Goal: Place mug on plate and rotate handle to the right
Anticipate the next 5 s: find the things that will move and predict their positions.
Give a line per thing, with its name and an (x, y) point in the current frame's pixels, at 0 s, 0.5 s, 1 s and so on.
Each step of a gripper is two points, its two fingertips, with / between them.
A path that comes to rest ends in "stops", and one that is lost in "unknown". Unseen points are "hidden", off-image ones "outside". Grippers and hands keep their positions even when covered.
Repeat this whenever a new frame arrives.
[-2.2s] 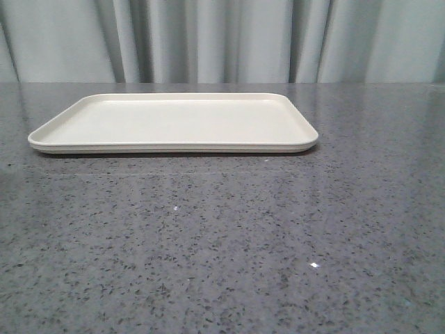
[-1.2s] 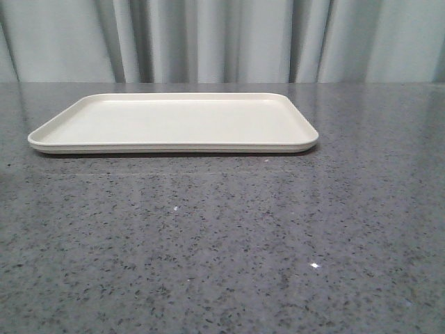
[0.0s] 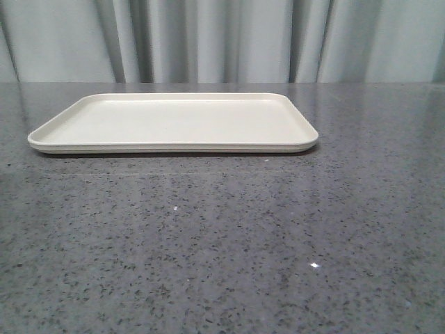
white smiley mug with black handle: hidden hidden hidden hidden hidden (2, 43) (66, 32) (174, 70) (179, 93) (175, 96) (177, 96)
left gripper: outside outside outside outside outside outside outside (134, 52)/(145, 48) (141, 71)/(153, 68) (138, 74)/(150, 72) (129, 75)/(159, 70)

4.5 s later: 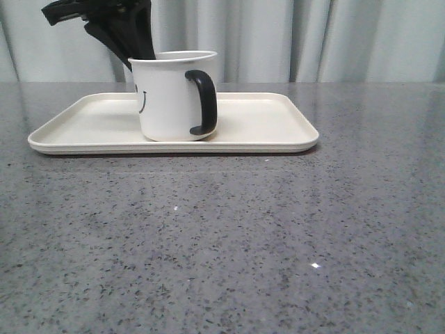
white smiley mug with black handle: (175, 96) (177, 96) (177, 96) (177, 96) (177, 96) (177, 96) (177, 96) (177, 96) (177, 96) (178, 93) (179, 79)
left gripper: (138, 74)/(150, 72) (129, 75)/(159, 70) (111, 32)/(165, 25) outside outside outside outside outside outside outside outside
right gripper: outside outside outside outside outside outside outside outside (180, 53)/(243, 53) (190, 67)/(229, 67) (202, 63)/(213, 61)

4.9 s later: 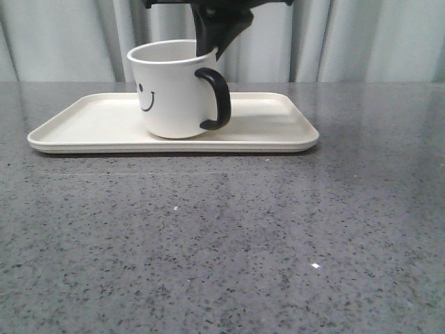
white smiley mug with black handle: (179, 89) (181, 38) (197, 57) (187, 80) (186, 93) (182, 97) stops
right gripper: (202, 63)/(213, 61) outside (194, 24)/(204, 22) (185, 52)/(195, 49) (184, 66)/(193, 63) (178, 71)/(194, 63) (179, 29)/(202, 17) outside outside outside outside

